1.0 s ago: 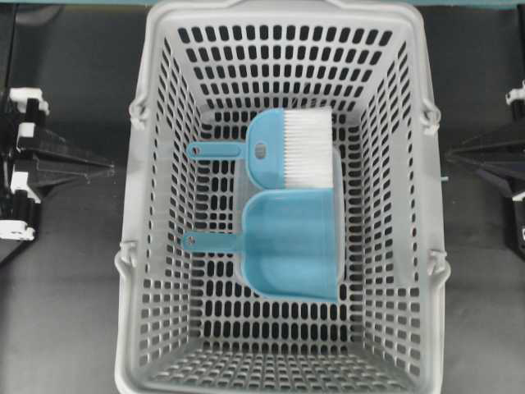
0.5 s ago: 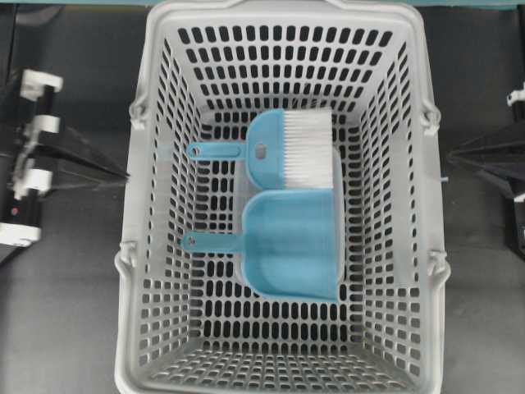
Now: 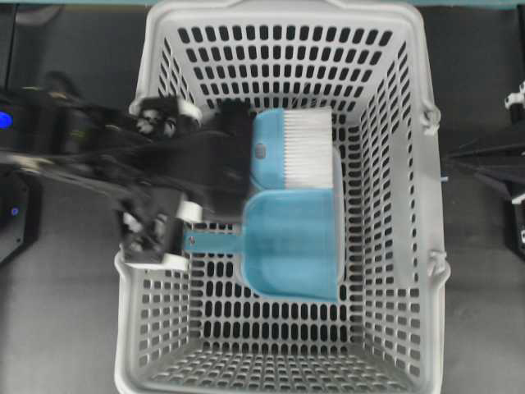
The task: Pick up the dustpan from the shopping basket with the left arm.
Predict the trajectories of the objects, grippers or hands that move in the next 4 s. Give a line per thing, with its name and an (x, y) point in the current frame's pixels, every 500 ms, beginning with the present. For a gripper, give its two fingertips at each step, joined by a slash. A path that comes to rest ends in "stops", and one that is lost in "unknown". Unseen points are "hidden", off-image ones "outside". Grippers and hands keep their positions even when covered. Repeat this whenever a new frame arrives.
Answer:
blue dustpan: (283, 244) (283, 244) (287, 238) (291, 233) (298, 216) (299, 198) stops
robot's left gripper: (232, 203)/(231, 209) (248, 198)/(241, 252) (247, 214)/(239, 272) (240, 232)/(236, 255) (241, 198)/(237, 227) (238, 183)/(235, 213) stops
robot's right gripper: (470, 159)/(469, 146) (473, 159)/(472, 146) (471, 161)/(471, 148) (472, 163)/(471, 150) (481, 162)/(480, 149) stops

